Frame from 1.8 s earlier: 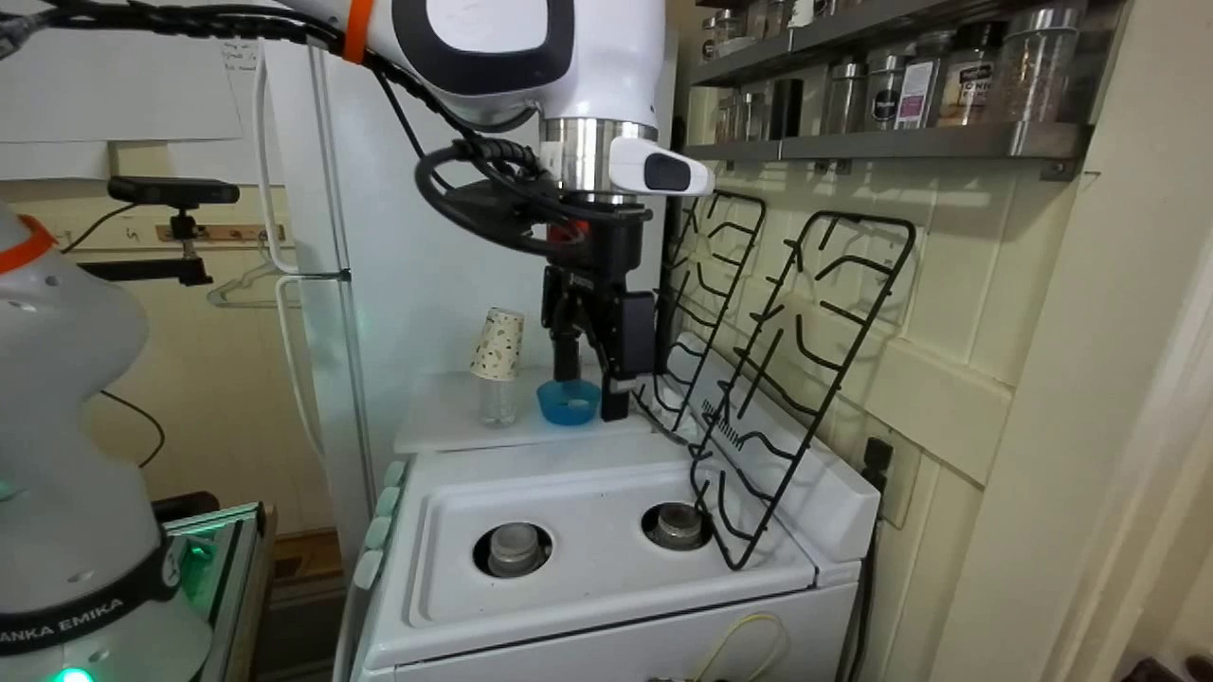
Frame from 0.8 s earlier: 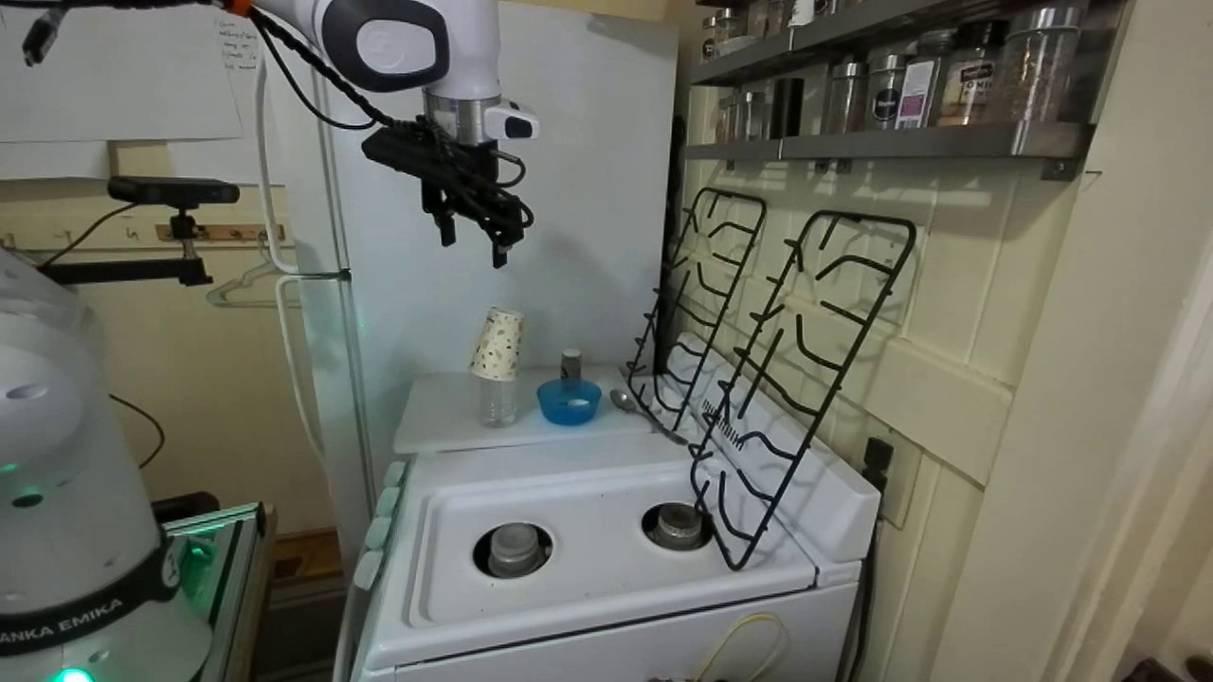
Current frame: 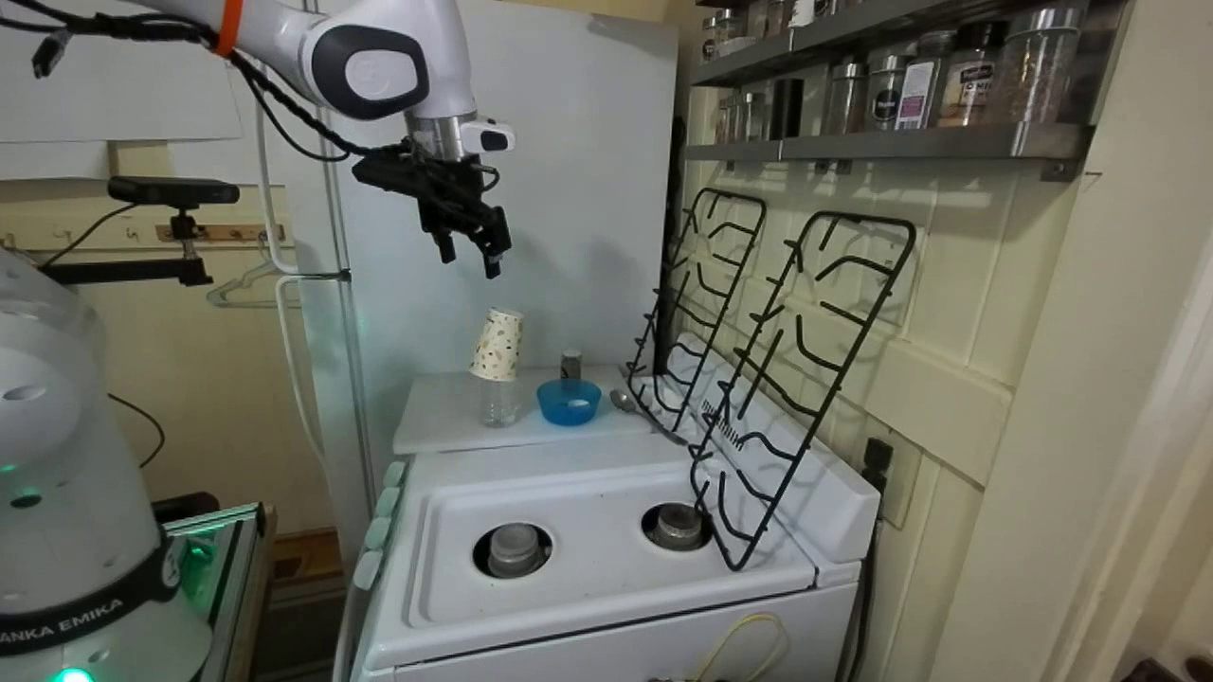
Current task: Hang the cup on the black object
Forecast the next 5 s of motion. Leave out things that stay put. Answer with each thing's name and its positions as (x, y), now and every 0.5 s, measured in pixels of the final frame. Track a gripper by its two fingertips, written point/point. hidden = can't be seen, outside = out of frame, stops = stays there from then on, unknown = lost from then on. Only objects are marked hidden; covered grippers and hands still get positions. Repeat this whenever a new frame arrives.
patterned paper cup: (497, 345) (497, 345) (497, 345) (497, 345) (497, 345) (497, 345) (500, 334) (503, 308) (514, 273) (553, 258) (578, 267)
gripper: (494, 277)/(452, 263) (484, 301)/(454, 289) (493, 297)/(465, 284) (500, 309)/(476, 297) (508, 321)/(486, 311) (511, 325)/(491, 315) (513, 321)/(499, 314) (516, 285)/(502, 281) (519, 252)/(505, 248) (554, 231)/(545, 221) (588, 260)/(580, 238)

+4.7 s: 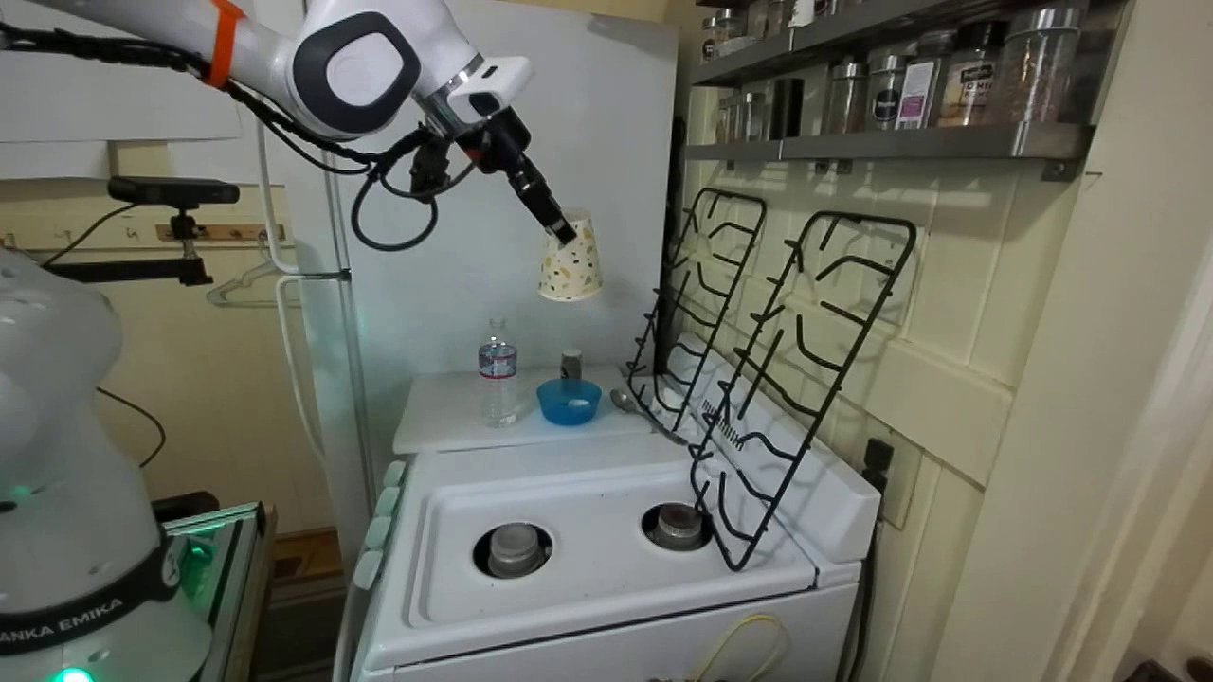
patterned paper cup: (570, 258) (582, 272) (621, 297) (700, 318) (726, 315) (738, 306) (744, 304) (743, 313) (745, 313) (750, 307) (754, 301)
gripper: (570, 240)/(562, 224) (586, 260)/(578, 238) (614, 279)/(608, 258) (693, 315)/(699, 287) (736, 295)/(743, 267) (730, 286)/(739, 258) (735, 292)/(747, 264) (727, 293)/(742, 267) (739, 298)/(758, 274) (754, 291)/(773, 268) (741, 284)/(758, 262)

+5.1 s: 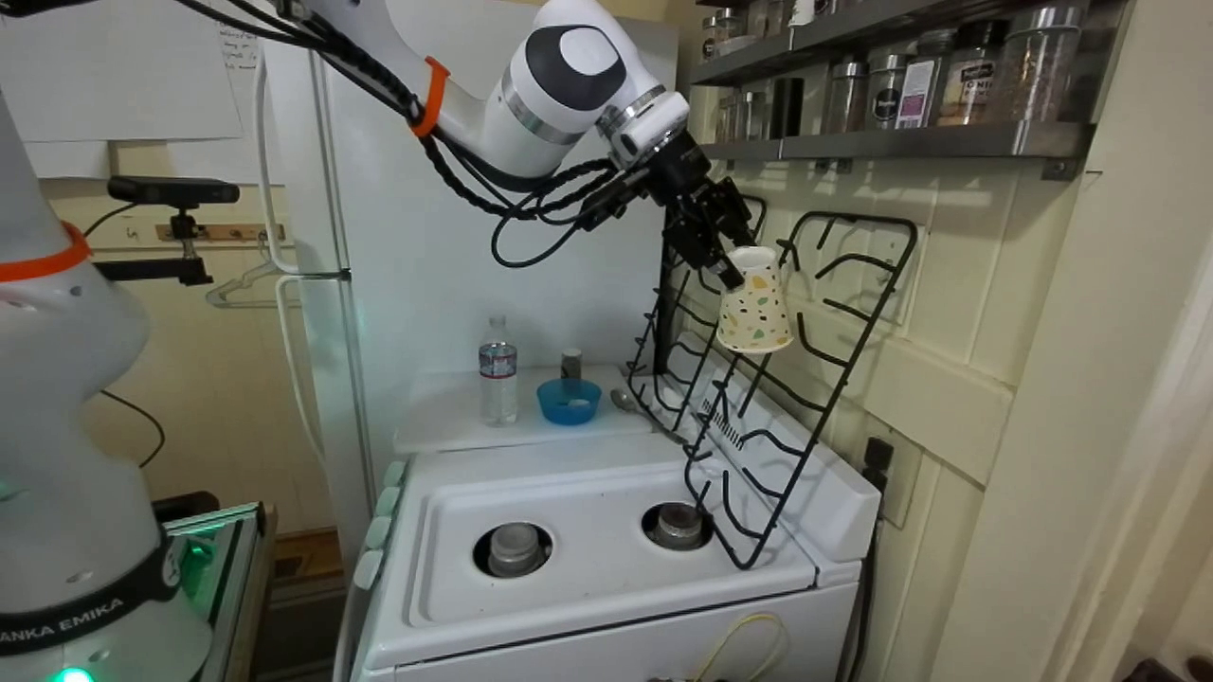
patterned paper cup: (754, 301) (752, 323) (748, 339) (739, 337) (757, 306) (763, 297) (761, 299) (760, 301) (748, 318) (734, 336) (728, 334)
gripper: (740, 285)/(756, 263) (744, 306)/(762, 284) (743, 321)/(757, 302) (731, 317)/(743, 301) (749, 280)/(762, 263) (750, 266)/(761, 249) (746, 280)/(756, 263) (753, 281)/(761, 265) (749, 296)/(754, 282) (741, 313)/(741, 303) (732, 316)/(728, 309)

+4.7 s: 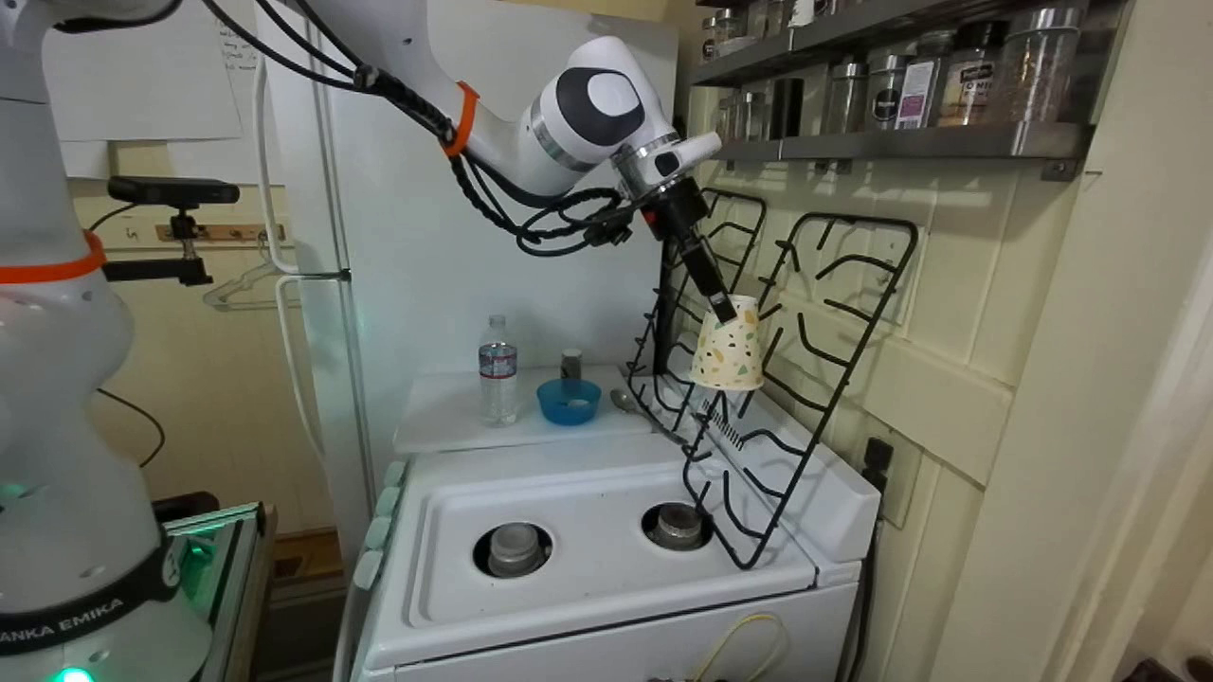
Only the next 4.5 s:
patterned paper cup: (728, 345) (729, 325) (730, 305) (730, 279) (734, 292) (744, 295) (754, 299) (761, 304) (758, 319) (755, 334)
gripper: (731, 319)/(729, 310) (761, 295)/(748, 290) (742, 279)/(718, 274) (743, 247)/(713, 245) (748, 261)/(718, 258) (767, 261)/(738, 257) (774, 263)/(746, 257) (777, 279)/(751, 273) (775, 288)/(739, 278) (781, 235)/(742, 231)

